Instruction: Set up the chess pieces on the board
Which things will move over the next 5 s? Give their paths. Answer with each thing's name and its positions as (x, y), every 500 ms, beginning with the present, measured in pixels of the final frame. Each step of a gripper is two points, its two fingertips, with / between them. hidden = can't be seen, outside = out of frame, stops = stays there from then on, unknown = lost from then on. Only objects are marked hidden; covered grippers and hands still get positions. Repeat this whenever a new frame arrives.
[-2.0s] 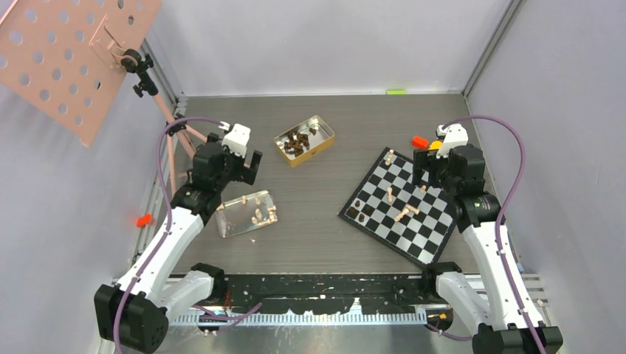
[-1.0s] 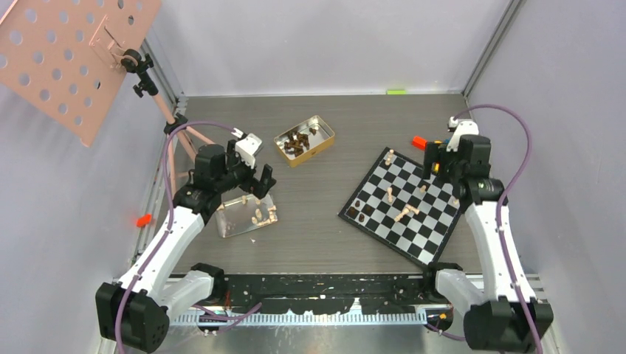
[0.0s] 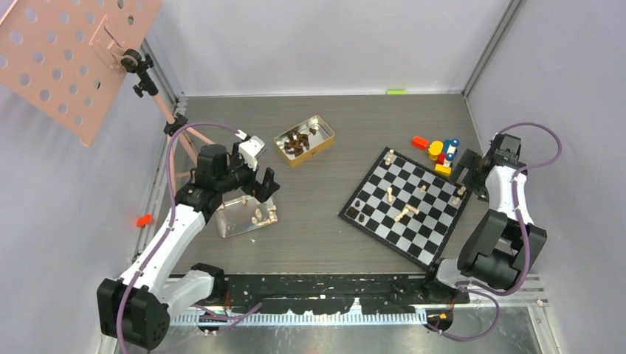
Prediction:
black and white chessboard: (405, 207) (405, 207) (402, 207) (391, 206) (382, 197) (381, 192) (380, 192) (380, 193) (376, 199) (370, 206) (370, 206)
tall light wooden chess piece: (401, 214) (401, 214) (400, 215) (390, 213) (384, 204) (383, 201) (383, 200) (383, 201) (380, 206) (378, 212) (378, 212)
tall light wooden chess piece: (390, 195) (390, 195) (389, 195) (379, 194) (369, 187) (366, 184) (366, 184) (366, 186) (360, 196) (354, 207) (353, 208)
robot's left gripper: (258, 167)/(279, 185) (258, 167)/(279, 185) (258, 167)/(279, 185) (263, 170)/(283, 189) (281, 183)/(297, 205) (292, 188)/(305, 208) (313, 203)/(322, 221) (326, 215)/(332, 235) (336, 239)/(335, 263) (333, 244)/(327, 272) (318, 182)/(326, 210)
robot's right gripper: (453, 184)/(479, 198) (448, 199)/(474, 211) (437, 203)/(459, 213) (427, 207)/(447, 214) (417, 193)/(439, 196) (414, 176)/(435, 177) (413, 177)/(434, 179) (410, 176)/(432, 178) (396, 172)/(418, 171) (379, 174)/(398, 167) (381, 168)/(403, 160)

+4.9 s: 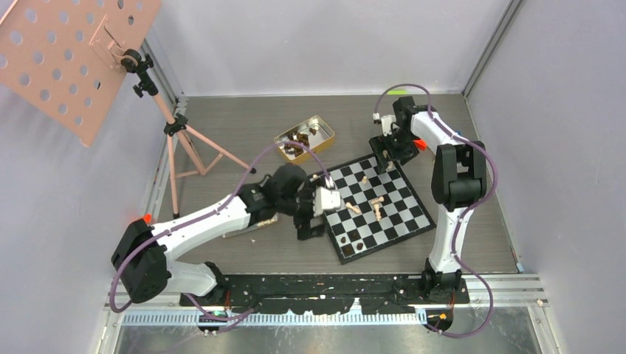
black and white chessboard: (370, 206) (370, 206) (369, 207) (366, 207) (362, 213) (349, 216) (341, 221) stops
tall light wooden chess piece: (378, 212) (378, 212) (378, 212) (378, 213) (376, 218) (367, 215) (360, 218) stops
tall light wooden chess piece: (353, 208) (353, 208) (353, 209) (353, 211) (352, 219) (346, 223) (343, 232) stops
robot's left gripper: (322, 203)/(324, 233) (324, 162)/(339, 180) (327, 160)/(344, 173) (326, 173)/(342, 184) (315, 188)/(330, 200) (299, 206)/(314, 220) (290, 217)/(304, 232) (294, 208)/(308, 224) (291, 196)/(306, 214) (291, 195)/(307, 213) (289, 199)/(305, 218)
robot's right gripper: (380, 172)/(400, 164) (387, 172)/(411, 164) (401, 205)/(424, 192) (420, 246)/(438, 227) (421, 242)/(439, 224) (416, 226)/(435, 210) (401, 196)/(420, 181) (373, 176)/(391, 164) (394, 165)/(417, 163) (386, 196)/(405, 198) (380, 192)/(394, 197)

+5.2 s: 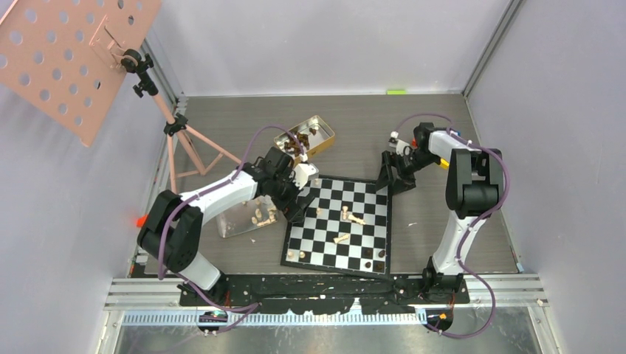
tall light wooden chess piece: (356, 219) (350, 224) (350, 224) (350, 224) (350, 224) (350, 224) (350, 224) (350, 219) (351, 209) (348, 207) (347, 200)
robot's left gripper: (289, 201)/(303, 220) (284, 199)/(297, 221) (274, 188)/(290, 211) (250, 189)/(268, 209) (252, 180)/(270, 200) (265, 177)/(282, 197) (265, 177)/(283, 197) (264, 174)/(281, 194) (258, 170)/(278, 191) (254, 165)/(275, 186) (254, 166)/(275, 186)
robot's right gripper: (375, 189)/(389, 194) (366, 186)/(381, 188) (378, 177)/(396, 177) (381, 183)/(400, 177) (365, 196)/(380, 184) (356, 225)/(364, 210) (354, 228)/(360, 216) (357, 226)/(358, 223) (377, 208)/(378, 205) (382, 203)/(382, 199) (367, 205)/(367, 202)

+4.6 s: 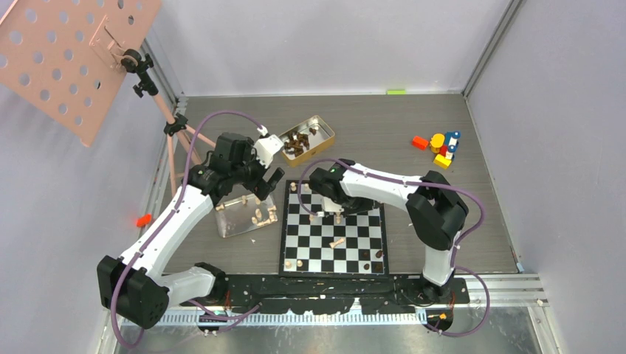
tall light wooden chess piece: (345, 208) (347, 197) (340, 186) (331, 179) (329, 177) (328, 174) (328, 167) (328, 163) stops
robot's left gripper: (254, 165)/(275, 186) (254, 164)/(276, 182) (277, 160)/(291, 169) (312, 172)/(318, 173) (323, 172)/(327, 171) (327, 173)/(328, 173) (321, 156)/(321, 156) (324, 159)/(324, 159) (323, 157)/(323, 158) stops
robot's right gripper: (381, 203)/(380, 200) (363, 202)/(364, 199) (347, 189)/(349, 186) (334, 183)/(335, 180) (333, 184)/(335, 181) (333, 183)/(335, 181) (344, 169)/(354, 163) (332, 155)/(336, 158) (332, 153)/(333, 156) (331, 156)/(332, 159) (330, 159)/(330, 161)

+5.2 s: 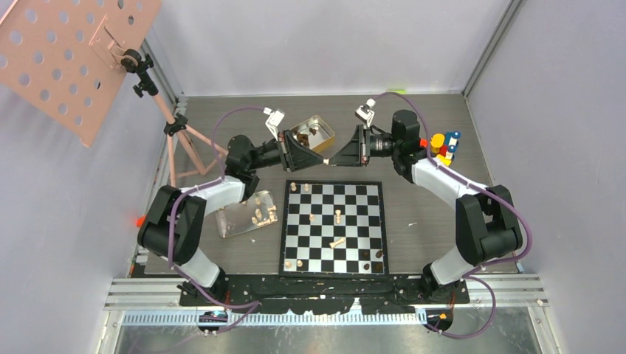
tall light wooden chess piece: (329, 161) (331, 162) (313, 192) (300, 204) (293, 211) (293, 214) (292, 216) hidden hidden (292, 217) (292, 217)
robot's left gripper: (322, 156)/(322, 158) (281, 142)/(289, 151) (217, 158)/(241, 164) (195, 176)/(222, 179) (181, 184)/(210, 184) (181, 186)/(209, 186) (181, 186)/(209, 186) (181, 187)/(209, 187) (182, 187)/(209, 188) (187, 184)/(215, 186) (206, 177)/(231, 183)
robot's right gripper: (330, 162)/(331, 163) (335, 163)/(337, 163) (317, 190)/(319, 186) (300, 208)/(299, 203) (296, 207)/(295, 202) (294, 212)/(293, 208) (293, 217)/(292, 213) (292, 217)/(291, 213) (292, 223)/(289, 207) (299, 218)/(297, 195) (331, 225)/(334, 204)

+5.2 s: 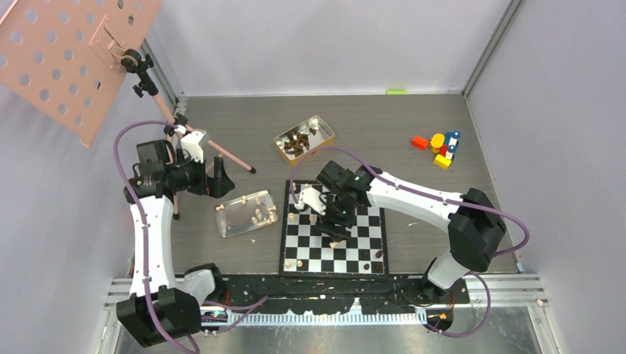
robot's left gripper: (210, 177)/(234, 184) (211, 179)/(236, 186) (212, 179)/(236, 186) (215, 180)/(238, 186) (224, 178)/(247, 187) (221, 176)/(245, 185) (220, 176)/(244, 186) (220, 175)/(244, 185) (219, 172)/(243, 182) (228, 167)/(250, 179) (234, 167)/(254, 182)
robot's right gripper: (337, 240)/(338, 220) (337, 242)/(337, 225) (341, 245)/(340, 231) (340, 240)/(340, 236) (340, 235)/(341, 234) (334, 241)/(336, 228) (330, 243)/(332, 231) (329, 239)/(329, 235) (321, 229)/(321, 224) (303, 213)/(303, 210) (299, 225)/(298, 221)

